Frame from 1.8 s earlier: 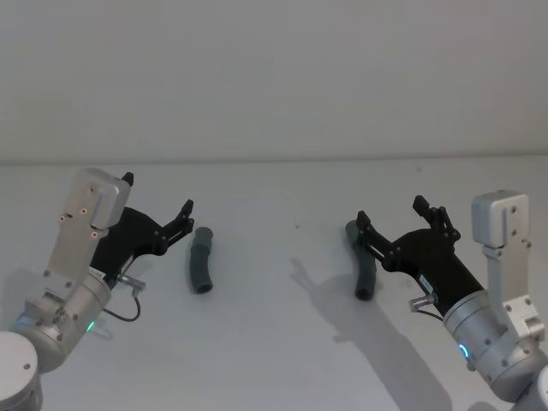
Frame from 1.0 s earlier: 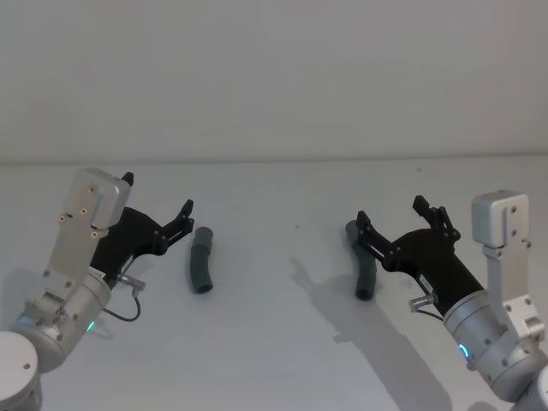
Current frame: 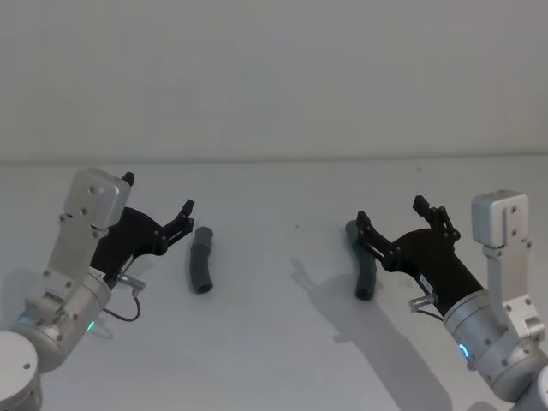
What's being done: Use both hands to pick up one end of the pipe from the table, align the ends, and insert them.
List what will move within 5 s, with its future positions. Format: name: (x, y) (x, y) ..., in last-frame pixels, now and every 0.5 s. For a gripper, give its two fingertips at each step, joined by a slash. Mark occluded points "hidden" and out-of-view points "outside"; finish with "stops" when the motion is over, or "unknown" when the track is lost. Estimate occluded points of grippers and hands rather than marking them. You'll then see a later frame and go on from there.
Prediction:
robot's left gripper: (133, 176)/(189, 203) (133, 176)/(189, 203) (132, 175)/(188, 201) (137, 170)/(193, 193) (161, 187)/(212, 208) (169, 204)/(218, 226) (165, 214)/(215, 234) (171, 231)/(220, 248) (171, 240)/(219, 256) (173, 241)/(218, 256) (174, 243)/(214, 256)

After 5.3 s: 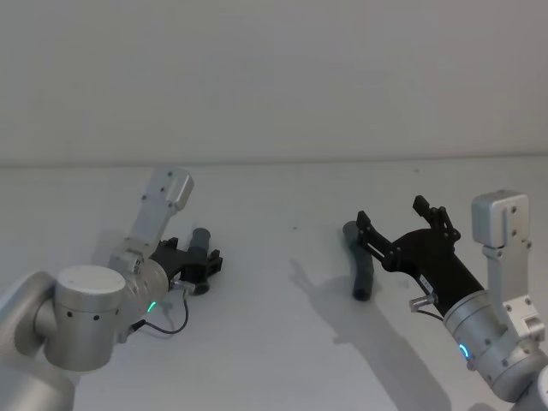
gray pipe with white connector: (198, 259) (196, 259) (194, 259) (194, 259) (194, 259) (194, 259) (195, 257) (202, 245) (216, 225) (230, 209) (236, 203)
robot's left gripper: (176, 243)/(213, 256) (178, 244)/(211, 256) (180, 245)/(208, 255) (182, 246)/(205, 254) (184, 247)/(203, 254) (185, 248)/(202, 253) (186, 246)/(203, 252) (200, 230)/(215, 238) (221, 209)/(234, 220) (243, 193)/(253, 207) (257, 187)/(263, 205)

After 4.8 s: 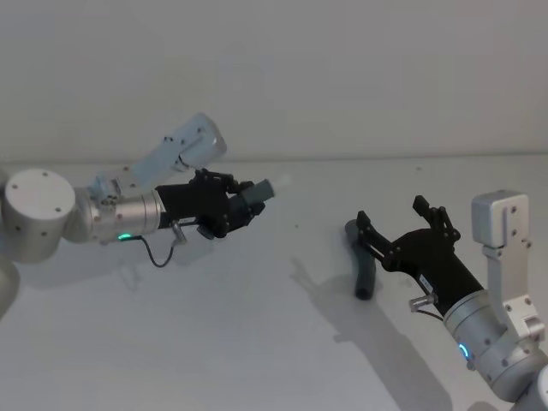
gray pipe with white connector: (238, 202) (234, 203) (226, 206) (215, 211) (207, 214) stops
robot's left gripper: (253, 189)/(261, 206) (255, 189)/(258, 209) (235, 195)/(236, 217) (224, 201)/(225, 223) (220, 202)/(221, 224) stops
robot's right gripper: (360, 215)/(416, 198) (360, 215)/(416, 198) (360, 215)/(416, 198) (360, 215)/(416, 198) (360, 216)/(415, 199) (348, 214)/(400, 197) (332, 216)/(381, 200) (335, 229)/(380, 212) (338, 240)/(382, 225) (340, 245)/(384, 232) (340, 246)/(384, 233)

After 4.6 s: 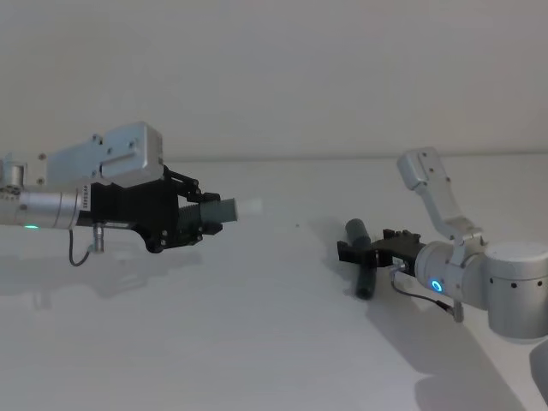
gray corrugated pipe: (363, 259) (366, 258) (370, 258) (372, 258) (372, 257) (372, 257) (372, 257) (372, 257) (372, 257) (376, 253) (387, 241)
robot's right gripper: (340, 245)/(384, 232) (341, 246)/(383, 233) (350, 243)/(374, 236) (357, 241)/(368, 238) (357, 241)/(368, 238) (357, 241)/(368, 238) (357, 241)/(368, 238) (357, 241)/(368, 238) (357, 241)/(368, 238) (359, 238)/(371, 235) (369, 226)/(380, 219)

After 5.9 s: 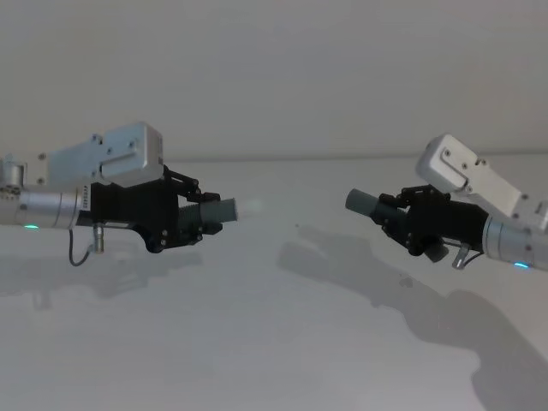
gray corrugated pipe: (399, 221) (391, 218) (383, 216) (375, 213) (366, 220) (354, 218) (344, 215) (338, 214) stops
robot's right gripper: (374, 214)/(380, 201) (371, 213)/(375, 198) (360, 202)/(363, 188) (348, 212)/(350, 197) (339, 220)/(341, 204) (324, 216)/(326, 200) (316, 216)/(317, 200) (310, 215)/(311, 199) (310, 218)/(311, 202) stops

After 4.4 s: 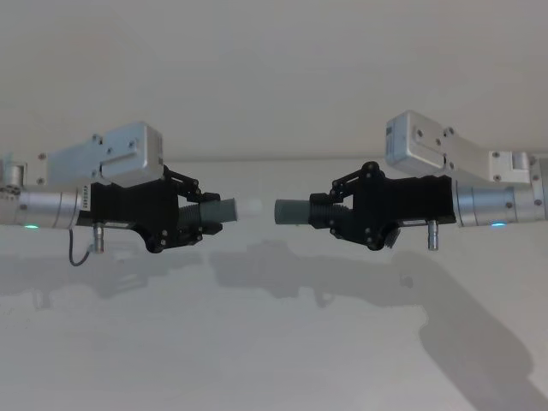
gray corrugated pipe: (338, 218) (338, 218) (337, 216) (337, 213) (339, 200) (336, 202) (328, 203) (321, 204) (318, 206) stops
robot's right gripper: (311, 219)/(311, 203) (311, 220)/(312, 204) (311, 220)/(312, 204) (310, 216)/(310, 200) (314, 204)/(313, 187) (311, 206)/(309, 190) (304, 210)/(302, 193) (296, 209)/(294, 192) (292, 213)/(290, 197) stops

